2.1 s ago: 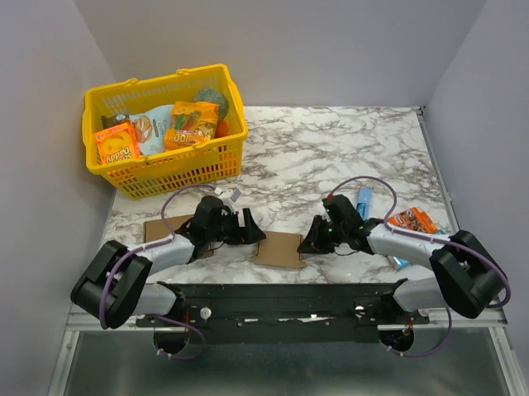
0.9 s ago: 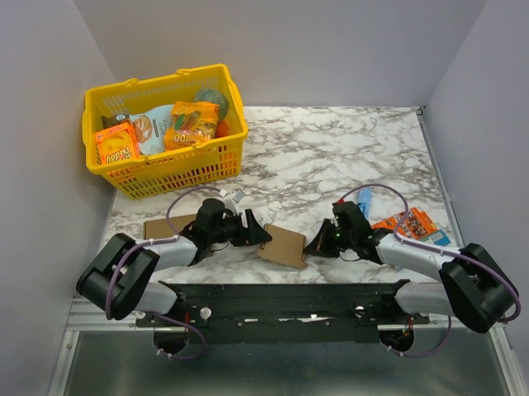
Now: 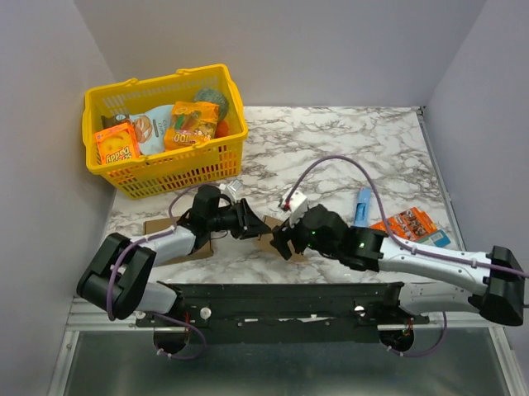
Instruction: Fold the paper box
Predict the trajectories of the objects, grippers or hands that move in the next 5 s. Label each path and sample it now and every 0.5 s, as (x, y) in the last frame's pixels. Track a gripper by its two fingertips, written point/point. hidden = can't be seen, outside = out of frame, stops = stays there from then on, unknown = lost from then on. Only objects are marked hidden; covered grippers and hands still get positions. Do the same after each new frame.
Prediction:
small brown paper box: (280, 239) (274, 237) (269, 239) (291, 227) (286, 249) (286, 253) (286, 251) (285, 247) (285, 244) (280, 241) (272, 237)
robot's left gripper: (268, 231)/(271, 228) (257, 232)/(260, 228) (254, 234)/(258, 219) (235, 211)/(245, 204) (256, 216)/(267, 233) (267, 234)/(273, 250) (276, 243)/(278, 249) (275, 238)/(277, 243) (275, 237)/(277, 242) (270, 237)/(274, 241) (263, 238)/(268, 241)
robot's right gripper: (271, 241)/(288, 224) (256, 256)/(270, 233) (265, 243)/(270, 235) (285, 228)/(289, 222) (283, 249)/(284, 244) (283, 252)/(283, 247) (283, 251)/(284, 246) (291, 232)/(302, 215) (291, 211)/(304, 205) (281, 223)/(294, 216) (272, 233)/(285, 228)

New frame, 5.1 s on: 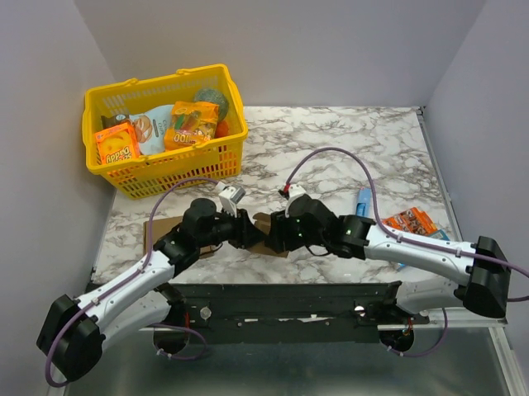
small brown paper box: (270, 236) (275, 233) (276, 240) (280, 245) (276, 249) (272, 253) (271, 253) (271, 251) (271, 239) (274, 232) (277, 231)
robot's left gripper: (262, 232)/(267, 235) (265, 227)/(269, 231) (270, 236)/(273, 241) (271, 240)/(273, 245) (269, 239)/(272, 244) (267, 238)/(270, 241) (266, 240)/(269, 243) (266, 240)/(269, 242) (264, 228)/(268, 230) (263, 219)/(267, 223) (265, 222)/(270, 228)
robot's right gripper: (266, 241)/(279, 236) (270, 247)/(288, 229) (280, 249)/(295, 223) (279, 246)/(294, 218) (270, 257)/(282, 229) (263, 264)/(277, 237) (261, 264)/(276, 240) (261, 263)/(277, 240) (274, 238)/(298, 223) (288, 211)/(306, 215) (293, 205)/(299, 219)

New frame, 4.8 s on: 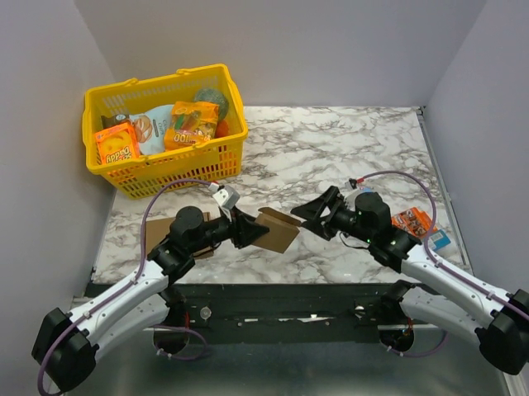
small brown paper box: (276, 230) (278, 233) (279, 237) (280, 239) (284, 236) (290, 229) (294, 225) stops
robot's left gripper: (264, 222)/(268, 227) (268, 224)/(273, 231) (270, 226)/(272, 234) (272, 231)/(273, 238) (273, 227)/(275, 236) (255, 201)/(267, 217) (276, 198)/(281, 206) (281, 204)/(286, 215) (280, 200)/(286, 212) (282, 203)/(286, 212) (283, 208)/(284, 210)
robot's right gripper: (293, 210)/(302, 223) (294, 210)/(299, 225) (294, 226)/(305, 211) (293, 247)/(297, 227) (287, 245)/(289, 238) (296, 230)/(300, 223) (299, 231)/(303, 225) stops

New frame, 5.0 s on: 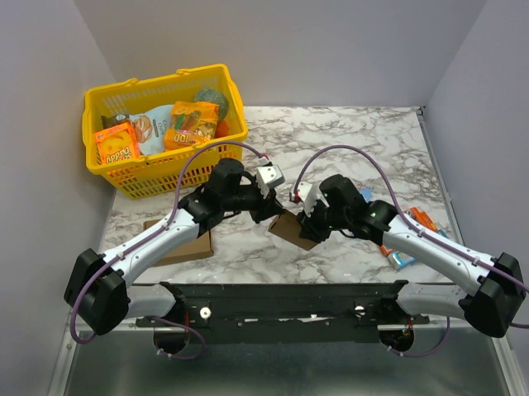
robot's right gripper: (300, 235)/(303, 228) (302, 235)/(306, 228) (304, 229)/(309, 223) (305, 229)/(310, 223) (303, 230)/(308, 224) (303, 231)/(308, 225) (302, 231)/(307, 225) (300, 223)/(318, 210) (318, 228)/(332, 222) (321, 232)/(330, 228) (326, 230)/(328, 229)

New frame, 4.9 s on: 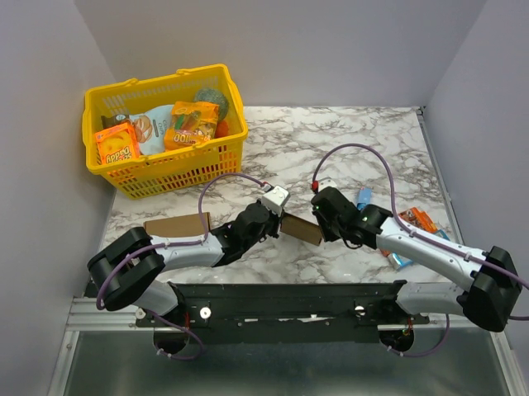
robot's right gripper: (324, 231)/(329, 229) (328, 227)/(328, 227) (327, 225)/(327, 225) (325, 226)/(325, 226) (324, 226)/(324, 226) (323, 226)/(323, 226) (323, 225)/(323, 225) (322, 223)/(322, 223) stops

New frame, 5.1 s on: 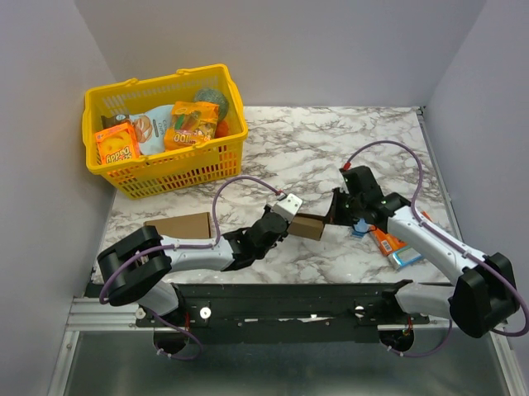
robot's right gripper: (324, 221)/(324, 221) (324, 223)/(324, 223) (320, 229)/(326, 228) (314, 232)/(336, 235) (322, 220)/(336, 230) (325, 222)/(337, 234) (325, 225)/(336, 236) (325, 222)/(336, 234) (327, 226)/(333, 235) stops

